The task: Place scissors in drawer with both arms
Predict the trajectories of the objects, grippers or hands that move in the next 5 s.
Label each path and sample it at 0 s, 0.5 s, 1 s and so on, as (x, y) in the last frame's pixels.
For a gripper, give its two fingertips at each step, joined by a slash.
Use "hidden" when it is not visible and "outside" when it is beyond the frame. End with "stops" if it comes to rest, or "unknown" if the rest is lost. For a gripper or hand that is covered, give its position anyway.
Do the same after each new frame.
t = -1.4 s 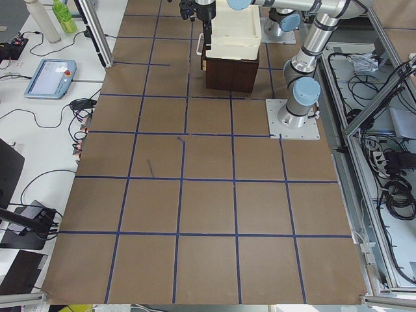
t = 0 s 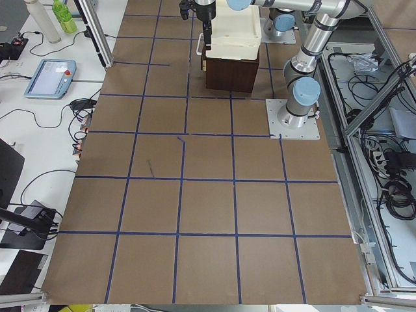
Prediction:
robot's right gripper: outside outside outside outside outside outside outside outside outside outside (187, 0)/outside

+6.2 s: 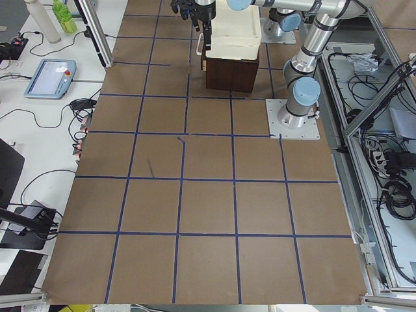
robot's right gripper: (198, 31)/(196, 23) (202, 31)/(200, 23) (205, 30)/(203, 22) (205, 31)/(203, 23) (206, 31)/(204, 23) (207, 30)/(205, 22) (207, 30)/(206, 22) (207, 30)/(205, 22) (203, 26)/(201, 18) (190, 6)/outside outside

